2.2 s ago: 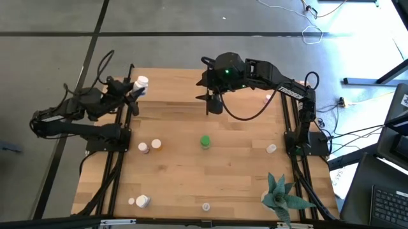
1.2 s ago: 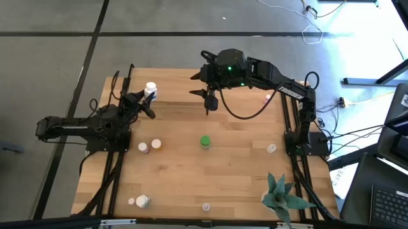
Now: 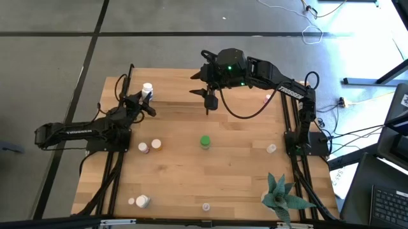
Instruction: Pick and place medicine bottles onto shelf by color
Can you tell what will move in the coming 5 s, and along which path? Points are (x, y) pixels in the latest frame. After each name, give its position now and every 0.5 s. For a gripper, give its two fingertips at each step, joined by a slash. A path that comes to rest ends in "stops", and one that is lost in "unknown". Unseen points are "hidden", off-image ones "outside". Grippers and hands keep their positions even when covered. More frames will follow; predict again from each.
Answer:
robot's left gripper: (146, 91)/(150, 93) (144, 89)/(149, 91) (142, 88)/(149, 91) (141, 88)/(147, 91) (140, 88)/(147, 91) (140, 88)/(147, 91) (140, 88)/(147, 91) (140, 88)/(147, 91) (139, 87)/(147, 90) (135, 84)/(145, 88) (132, 81)/(143, 85)

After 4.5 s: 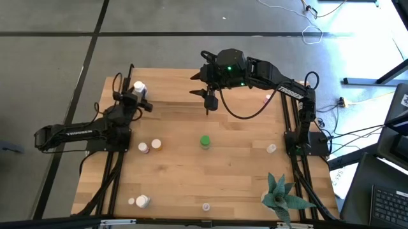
robot's left gripper: (135, 84)/(145, 88) (132, 81)/(143, 85) (129, 79)/(140, 82) (127, 75)/(138, 79) (128, 79)/(140, 85) (135, 90)/(144, 98) (139, 95)/(146, 105) (148, 100)/(156, 111) (168, 103)/(175, 113) (171, 105)/(176, 114) (164, 109)/(170, 117)

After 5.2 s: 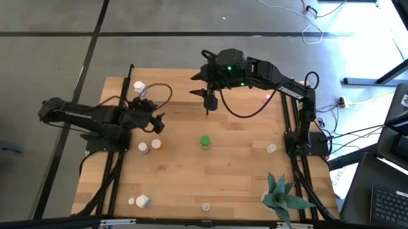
robot's left gripper: (159, 104)/(165, 112) (147, 95)/(155, 100) (141, 99)/(149, 102) (142, 100)/(144, 101) (141, 97)/(141, 97) (140, 93)/(140, 93) (138, 87)/(138, 87) (141, 95)/(142, 95) (149, 94)/(149, 94) (146, 90)/(146, 90) (143, 87)/(143, 87)
robot's right gripper: (190, 92)/(191, 79) (190, 101)/(189, 88) (190, 100)/(189, 88) (190, 100)/(189, 88) (190, 100)/(189, 87) (190, 100)/(189, 87) (190, 100)/(189, 87) (191, 101)/(190, 89) (191, 98)/(191, 85) stops

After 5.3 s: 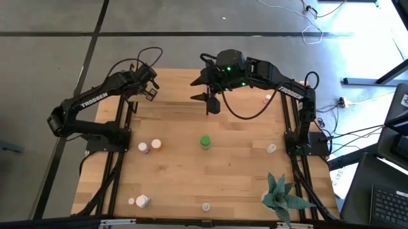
robot's left gripper: (141, 84)/(141, 84) (145, 87)/(145, 87) (142, 84)/(142, 84) (141, 81)/(141, 81) (139, 78)/(139, 78) (140, 76)/(140, 76) (141, 76)/(141, 76) (148, 88)/(148, 88) (153, 121)/(153, 121) (137, 142)/(137, 142) (137, 138)/(137, 138)
robot's right gripper: (191, 98)/(191, 85) (191, 98)/(191, 85) (191, 98)/(191, 85) (191, 98)/(191, 85) (191, 98)/(191, 85) (191, 98)/(191, 85) (191, 98)/(191, 85) (202, 100)/(201, 87) (225, 122)/(222, 109) (232, 137)/(226, 125) (222, 134)/(219, 122)

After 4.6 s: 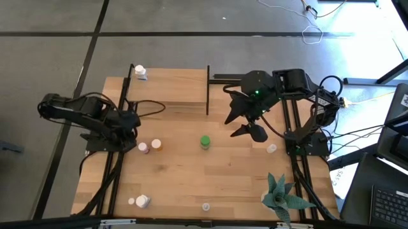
robot's left gripper: (136, 142)/(136, 142) (137, 139)/(137, 139) (137, 137)/(137, 137) (138, 135)/(138, 135) (139, 133)/(139, 133) stops
robot's right gripper: (231, 137)/(225, 125) (221, 133)/(218, 122) (214, 140)/(214, 128) (209, 146)/(208, 135) (207, 142)/(207, 132) (207, 142)/(207, 132) (207, 142)/(207, 132) (207, 142)/(207, 132) (207, 144)/(207, 135) stops

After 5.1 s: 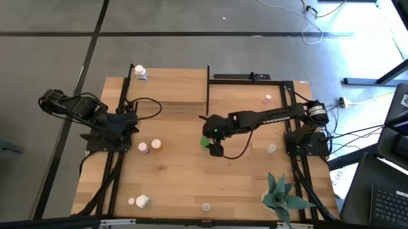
green-capped bottle: (205, 142) (205, 142) (205, 142) (202, 141) (199, 138) (194, 125) (193, 99) (200, 80) (201, 76) stops
robot's left gripper: (140, 132)/(140, 132) (140, 132)/(140, 132) (140, 132)/(140, 132) (140, 132)/(140, 132) (140, 132)/(140, 132) (140, 132)/(140, 132) (151, 122)/(151, 122) (152, 109)/(152, 109) (152, 106)/(152, 106) (153, 109)/(153, 109) (153, 109)/(153, 109)
robot's right gripper: (206, 147)/(207, 133) (205, 147)/(206, 133) (203, 149)/(205, 135) (204, 144)/(207, 135) (200, 145)/(202, 138) (191, 127)/(194, 119) (192, 97)/(196, 90) (200, 80)/(204, 74) (200, 78)/(204, 72) stops

